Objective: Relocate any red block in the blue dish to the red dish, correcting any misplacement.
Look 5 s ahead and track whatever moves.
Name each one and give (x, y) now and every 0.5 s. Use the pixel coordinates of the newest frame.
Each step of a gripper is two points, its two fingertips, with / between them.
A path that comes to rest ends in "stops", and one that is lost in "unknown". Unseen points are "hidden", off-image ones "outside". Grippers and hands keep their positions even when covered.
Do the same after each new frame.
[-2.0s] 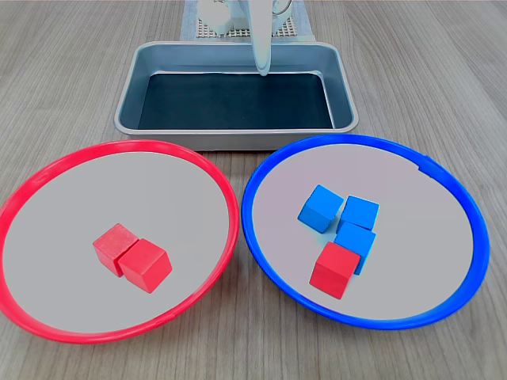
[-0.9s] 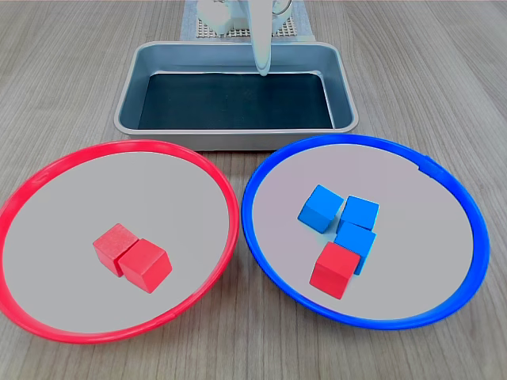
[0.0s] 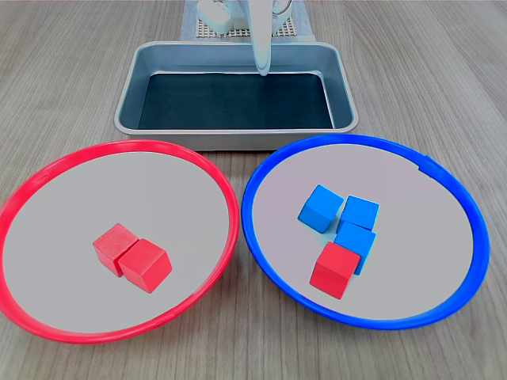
red cube: (334, 270) (334, 270) (334, 270) (334, 270) (334, 270) (334, 270) (335, 270) (337, 271) (338, 272) (328, 264) (360, 237)
blue cube: (353, 248) (353, 248) (353, 248) (353, 248) (353, 248) (353, 248) (353, 248) (353, 248) (353, 248) (354, 245) (360, 240)
white robot gripper: (264, 75)/(262, 69) (264, 75)/(262, 69) (260, 75)/(258, 69) (252, 44)/(259, 36) (272, 85)/(302, 79) (284, 189)/(352, 187) (287, 242)/(372, 243) (306, 257)/(389, 260) (308, 279)/(376, 281) (304, 279)/(352, 279) (335, 255)/(388, 256)

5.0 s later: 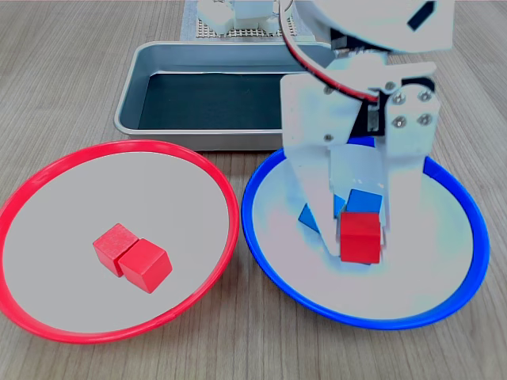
red cube: (360, 237) (314, 129) (132, 124) (146, 192) (167, 218) (169, 223) (164, 228) stops
white robot gripper: (335, 255)/(388, 256) (286, 151)/(342, 152) (112, 140)/(140, 151) (132, 198)/(154, 222) (155, 216)/(173, 246) (153, 217)/(177, 250) (133, 211)/(165, 247) (162, 116)/(189, 121) (246, 44)/(248, 34) (250, 59)/(248, 50) (251, 68)/(250, 61)

